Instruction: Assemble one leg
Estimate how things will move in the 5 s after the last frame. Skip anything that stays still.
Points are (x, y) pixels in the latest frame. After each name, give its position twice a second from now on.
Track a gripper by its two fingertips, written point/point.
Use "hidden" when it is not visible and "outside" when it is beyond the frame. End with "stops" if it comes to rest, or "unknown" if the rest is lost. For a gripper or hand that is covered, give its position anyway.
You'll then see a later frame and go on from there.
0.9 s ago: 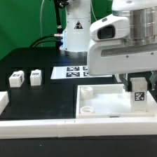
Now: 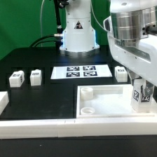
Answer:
gripper: (139, 88)/(146, 93) (140, 88)/(146, 93) (131, 88)/(155, 96) (129, 92)/outside (126, 95)/outside (134, 94)/(149, 93) (134, 94)/(149, 94) (135, 93)/(148, 95) (138, 92)/(146, 97) (140, 92)/(143, 97) (136, 89)/(151, 100)

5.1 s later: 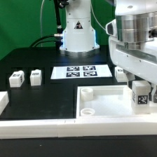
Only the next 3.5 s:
white table leg with tags: (141, 98) (141, 98) (141, 98) (141, 98) (141, 98) (137, 98) (131, 97) (127, 97)
white square tabletop: (117, 104) (117, 104) (117, 104) (117, 104) (116, 104) (113, 103) (107, 102) (103, 102)
gripper: (135, 89)/(154, 99) (131, 90)/outside (127, 94)/outside (130, 95)/(156, 93) (135, 94)/(150, 94) (129, 93)/(143, 95) (117, 91)/(128, 96) (111, 89)/(134, 99)

